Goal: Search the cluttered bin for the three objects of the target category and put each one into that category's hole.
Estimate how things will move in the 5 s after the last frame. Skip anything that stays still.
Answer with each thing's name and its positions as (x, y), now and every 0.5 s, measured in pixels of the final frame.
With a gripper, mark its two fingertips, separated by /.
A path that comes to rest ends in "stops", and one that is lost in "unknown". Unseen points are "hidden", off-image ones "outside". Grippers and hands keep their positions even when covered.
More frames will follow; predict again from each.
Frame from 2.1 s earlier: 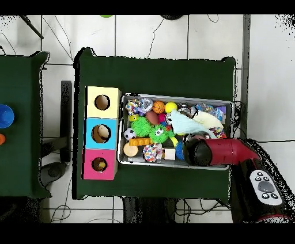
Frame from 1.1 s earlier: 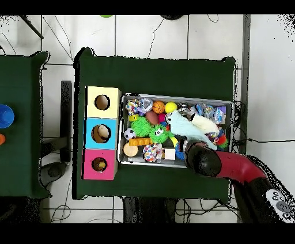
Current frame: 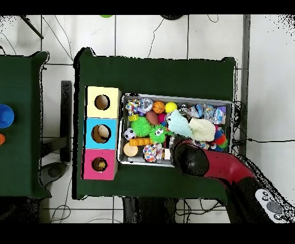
light blue cloth: (181, 127) (178, 128) (176, 128) (175, 129) (175, 129) (175, 130) (175, 132) (175, 136) (176, 142) (179, 148) (182, 152)
cream cloth: (202, 129) (201, 130) (199, 131) (198, 131) (198, 131) (198, 131) (198, 131) (199, 132) (200, 134) (201, 137) (204, 142)
small soccer ball: (130, 134) (130, 134) (130, 134) (130, 134) (130, 134) (130, 133) (130, 132) (131, 131) (132, 127) (132, 122) (132, 122)
yellow ball: hidden hidden hidden hidden hidden hidden hidden hidden hidden (185, 140) (190, 146)
brown toy football: (153, 118) (153, 118) (153, 118) (153, 118) (152, 117) (152, 116) (153, 116) (155, 116) hidden hidden (197, 136)
green spiky ball: (141, 127) (141, 127) (141, 127) (141, 126) (140, 123) (140, 120) (140, 118) (142, 117) hidden (162, 129) (172, 133)
green spiky toy with face: (158, 134) (158, 134) (158, 133) (159, 133) (160, 132) (160, 131) (159, 131) (158, 133) (159, 136) (162, 139) (164, 140)
gripper: (171, 135)/(180, 136) (162, 133)/(171, 133) (152, 128)/(161, 129) (145, 127)/(154, 127) (138, 123)/(145, 123) (134, 114)/(142, 114) (135, 114)/(143, 114) (140, 115)/(148, 114) (148, 117)/(156, 116) (163, 123)/(171, 122) (182, 133)/(191, 133)

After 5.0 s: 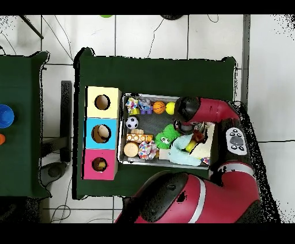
light blue cloth: (182, 152) (182, 155) (182, 155) (182, 155) (182, 155) (180, 156) (176, 156) (175, 157) (172, 156) (168, 155) (160, 154)
cream cloth: (204, 142) (206, 143) (207, 144) (208, 144) (210, 145) (209, 149) (208, 152) (209, 148) (209, 146) (210, 143) (209, 142)
yellow ball: (190, 146) (189, 150) (190, 151) (190, 151) (190, 151) (188, 151) (183, 151) (182, 150) (178, 150) (173, 151) (165, 152)
brown toy football: (197, 136) (185, 140) (185, 140) (186, 141) (185, 141) (183, 143) (174, 142) (173, 141) (172, 140) (169, 138) (162, 137)
green spiky toy with face: (164, 140) (161, 139) (161, 139) (161, 139) (161, 139) (161, 139) (160, 138) (160, 138) (159, 137) (157, 134) (153, 129)
long orange brick: (140, 138) (140, 137) (140, 137) (140, 137) (140, 137) (140, 137) (139, 137) (139, 137) (139, 136) (139, 135) (137, 130)
long orange brick: hidden hidden hidden hidden hidden (191, 129) (188, 128) (186, 127) (186, 127) stops
crumpled polka-dot paper: (148, 150) (146, 150) (146, 150) (146, 150) (146, 150) (146, 150) (145, 150) (145, 150) (145, 149) (145, 148) (143, 145)
gripper: (181, 131)/(189, 132) (187, 140)/(195, 141) (188, 141)/(197, 141) (189, 141)/(197, 142) (188, 141)/(196, 143) (186, 141)/(194, 144) (181, 146)/(188, 150) (181, 143)/(186, 149) (177, 143)/(181, 150) (172, 144)/(175, 150) (163, 144)/(165, 151)

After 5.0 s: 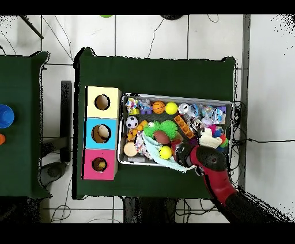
light blue cloth: (160, 154) (152, 154) (143, 155) (131, 155) (130, 154) (130, 152) (131, 153) (132, 152) (138, 152) (142, 152) (142, 152)
cream cloth: (209, 142) (208, 143) (207, 145) (205, 145) (204, 145) (204, 145) (204, 145) (204, 145) (206, 145) (205, 148) (220, 150)
small soccer ball: (132, 122) (132, 120) (131, 115) (131, 116) (131, 116) (131, 115) (130, 112) (129, 110) (130, 113) stops
small basketball: (159, 108) (159, 108) (159, 108) (159, 108) (159, 108) (159, 108) (159, 108) (159, 108) (162, 107) stops
yellow ball: (171, 108) (171, 108) (171, 108) (171, 108) (171, 108) (171, 108) (171, 108) (172, 108) (175, 108) stops
yellow ball: (165, 152) (157, 153) (147, 154) (133, 153) (135, 152) (137, 152) (139, 152) (141, 149) (144, 145) stops
brown toy football: (162, 137) (159, 135) (157, 134) (155, 137) (155, 136) (156, 134) (158, 132) (161, 131) (170, 128) hidden hidden
green spiky ball: (168, 129) (167, 131) (168, 131) (167, 131) (167, 130) (168, 129) (170, 128) (173, 127) (179, 126) hidden (184, 131)
green spiky toy with face: (153, 129) (152, 128) (154, 126) (153, 125) (154, 124) (156, 122) (158, 120) (161, 119) (166, 118) (169, 123) (172, 127)
long orange brick: (137, 130) (137, 127) (140, 122) (138, 122) (138, 121) (138, 121) (140, 117) (143, 113) (146, 116) (151, 118) (151, 118)
crumpled polka-dot paper: (143, 145) (141, 142) (137, 137) (130, 137) (131, 137) (132, 136) (131, 133) (131, 130) (132, 130) (135, 131) (135, 131)
gripper: (170, 144)/(174, 151) (162, 144)/(164, 151) (153, 145)/(155, 152) (142, 145)/(144, 152) (131, 143)/(133, 150) (131, 140)/(134, 146) (134, 139)/(139, 141) (136, 132)/(143, 132) (143, 127)/(151, 127) (155, 124)/(162, 124) (174, 144)/(182, 144)

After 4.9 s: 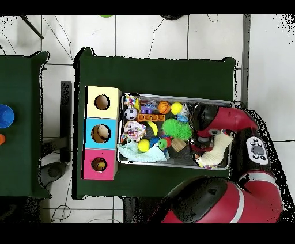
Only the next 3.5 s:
cream cloth: (216, 149) (236, 154) (227, 140) (224, 139) stops
gripper: (195, 155)/(203, 156) (208, 156)/(217, 158) (215, 159)/(224, 162) (237, 166)/(245, 171) (253, 175)/(261, 181) (273, 182)/(281, 189) outside outside

